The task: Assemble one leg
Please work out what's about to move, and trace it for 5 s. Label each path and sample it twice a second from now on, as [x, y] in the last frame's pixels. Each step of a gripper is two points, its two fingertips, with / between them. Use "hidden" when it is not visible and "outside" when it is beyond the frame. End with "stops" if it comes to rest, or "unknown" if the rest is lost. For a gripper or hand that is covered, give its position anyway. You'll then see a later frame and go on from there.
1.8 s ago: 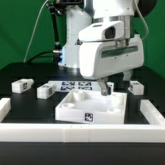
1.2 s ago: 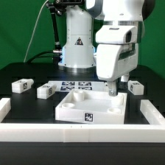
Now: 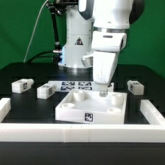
white square tabletop: [93, 106] [93, 106] [93, 106] [93, 106] [93, 107] [93, 108] [99, 109] [107, 110] [114, 113] [116, 114] [117, 114]
gripper: [103, 95]/[107, 88] [100, 97]/[103, 89] [95, 101]/[99, 93] [94, 104]/[98, 96] [96, 100]/[96, 99] [96, 100]/[96, 99] [97, 101]/[97, 100] [101, 102]/[101, 101] [109, 105]/[108, 104] [109, 106]/[109, 105] [110, 110]/[108, 102]

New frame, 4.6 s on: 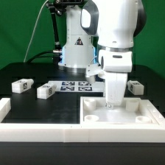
gripper: [109, 106]/[109, 105] [110, 111]/[108, 101] [110, 111]/[108, 101] [114, 89]/[114, 81] [114, 86]/[116, 79] [110, 85]/[126, 81] [123, 83]/[143, 82] [119, 84]/[139, 83] [123, 81]/[142, 80] [126, 86]/[144, 84] [125, 88]/[144, 87]

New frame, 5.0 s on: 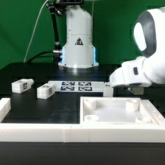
white table leg with tags: [136, 87] [134, 81] [132, 75] [132, 69] [131, 74] [132, 76] [131, 76] [136, 75] [143, 77] [146, 81] [148, 85]
gripper: [125, 88]/[144, 87] [130, 88]/[139, 87] [129, 83]/[137, 82] [129, 65]/[137, 65] [129, 75]/[138, 74] [127, 73]/[137, 72] [126, 72]/[135, 71] [128, 70]/[138, 69] [138, 72]/[148, 71] [133, 73]/[144, 72] [140, 78]/[152, 78]

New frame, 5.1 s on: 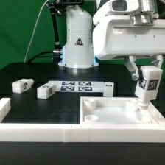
white table leg with tags: [148, 86] [147, 91] [147, 97] [148, 99] [149, 104] [149, 104] [149, 104] [149, 104] [149, 104] [149, 104] [147, 104]
gripper: [141, 79]/[152, 78] [139, 84]/[151, 83] [140, 89]/[152, 88] [141, 92]/[152, 91] [141, 97]/[152, 96] [137, 98]/[154, 96] [133, 98]/[158, 96] [134, 89]/[159, 87] [139, 93]/[164, 89] [140, 92]/outside [137, 97]/[159, 92]

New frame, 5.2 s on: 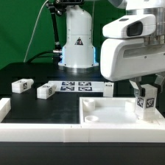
white table leg with tags: [146, 104] [146, 104] [146, 105] [145, 105] [149, 105] [150, 105] [150, 105] [148, 105] [146, 105] stops
gripper: [140, 96]/[156, 93] [143, 96]/[155, 93] [140, 95]/[155, 95] [138, 94]/[151, 96] [138, 94]/[149, 97] [134, 93]/[164, 97] [138, 95]/outside [136, 98]/[158, 96] [141, 98]/[153, 97] [140, 97]/[155, 98] [140, 97]/[153, 99]

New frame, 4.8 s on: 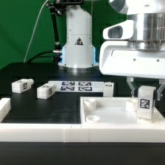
gripper: [140, 97]/[154, 99] [140, 97]/[151, 100] [144, 96]/[149, 100] [139, 94]/[157, 102] [133, 96]/[163, 100] [134, 97]/outside [141, 97]/[158, 97] [140, 97]/[154, 98] [140, 97]/[152, 100] [146, 97]/[153, 100] [149, 96]/[152, 101]

